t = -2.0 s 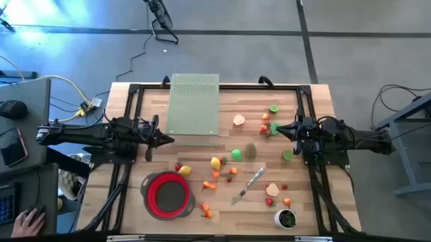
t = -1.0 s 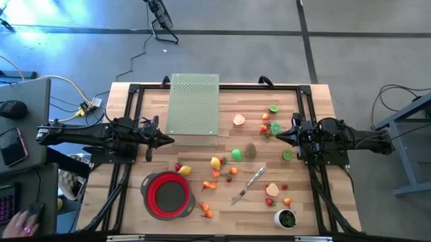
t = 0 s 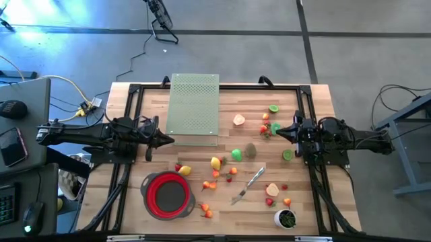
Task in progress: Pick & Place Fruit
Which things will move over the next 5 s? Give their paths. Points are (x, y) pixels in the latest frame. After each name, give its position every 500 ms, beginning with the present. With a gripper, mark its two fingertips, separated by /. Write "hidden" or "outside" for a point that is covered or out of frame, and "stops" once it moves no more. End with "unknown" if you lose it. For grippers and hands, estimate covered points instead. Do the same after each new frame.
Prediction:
robot's left gripper: (175, 141)/(175, 141) (177, 141)/(177, 141) (183, 156)/(183, 156) (181, 172)/(181, 172) (180, 191)/(180, 191) (181, 216)/(181, 216) (175, 223)/(175, 223) (168, 220)/(171, 225) (167, 217)/(174, 228) (170, 218)/(177, 229) (170, 218)/(178, 228)

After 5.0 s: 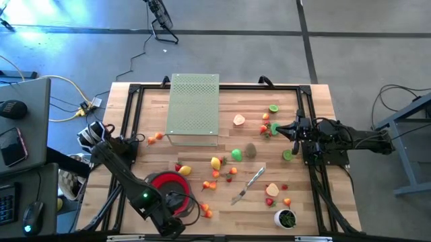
red and gray colander: (168, 195) (170, 196) (169, 194) (168, 192) (169, 200) (176, 208) (180, 213) (181, 212) (182, 212) (185, 205) (191, 195)
robot's left gripper: (170, 218)/(178, 228) (170, 217)/(178, 227) (169, 210)/(177, 219) (175, 215)/(177, 217) (179, 222)/(180, 223) (181, 221)/(182, 222) (186, 217)/(186, 218) (186, 217)/(186, 218) (186, 217)/(186, 218) (189, 213)/(189, 214) (194, 203)/(195, 204)

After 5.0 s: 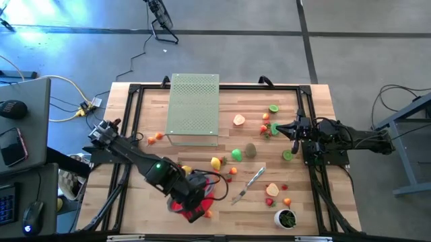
red and gray colander: (191, 195) (199, 157) (207, 120) (215, 82) (204, 75) (200, 77) (201, 80) (202, 81) (200, 76) stops
robot's left gripper: (194, 203)/(195, 204) (207, 187)/(207, 188) (216, 136)/(216, 137) (211, 95)/(211, 96) (205, 84)/(205, 85) (205, 94)/(205, 94) (205, 93)/(205, 93) (206, 96)/(206, 97) (204, 91)/(204, 92) stops

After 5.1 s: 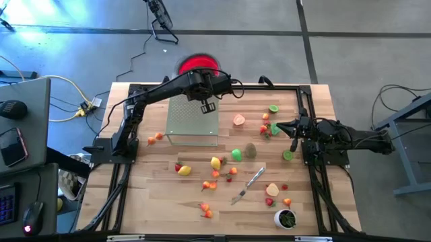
robot's left gripper: (201, 87)/(202, 88) (202, 94)/(202, 94) (199, 96)/(200, 98) (198, 94)/(201, 101) (207, 92)/(211, 100) (226, 97)/(231, 104) (240, 114)/(240, 115) (239, 143)/(240, 144) (244, 157)/(245, 157) (241, 157)/(241, 157) (213, 136)/(213, 137)

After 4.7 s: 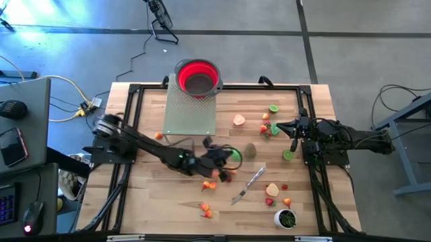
robot's left gripper: (232, 151)/(232, 151) (206, 128)/(206, 129) (194, 109)/(194, 109) (186, 101)/(186, 101) (184, 103)/(184, 103) stops
robot's right gripper: (276, 125)/(276, 125) (276, 125)/(276, 125) (274, 122)/(274, 122) (266, 119)/(266, 119) (259, 113)/(259, 113) (255, 104)/(256, 104) (235, 95)/(235, 95) (226, 84)/(226, 84) (221, 79)/(221, 79) (220, 81)/(220, 81) (214, 83)/(214, 83)

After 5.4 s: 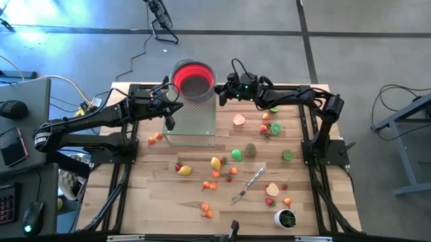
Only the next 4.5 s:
robot's left gripper: (183, 104)/(183, 105) (183, 104)/(183, 105) (183, 105)/(183, 105) (182, 106)/(182, 106) (182, 106)/(182, 107) (182, 106)/(182, 107) (185, 116)/(185, 116) (189, 129)/(189, 129) (189, 137)/(189, 138) (189, 137)/(189, 138)
robot's right gripper: (211, 89)/(211, 89) (210, 89)/(210, 89) (213, 91)/(213, 91) (224, 91)/(224, 91) (236, 100)/(236, 100) (251, 106)/(251, 106) (249, 118)/(249, 118) (256, 125)/(256, 125) (256, 132)/(256, 132) (254, 129)/(254, 129)

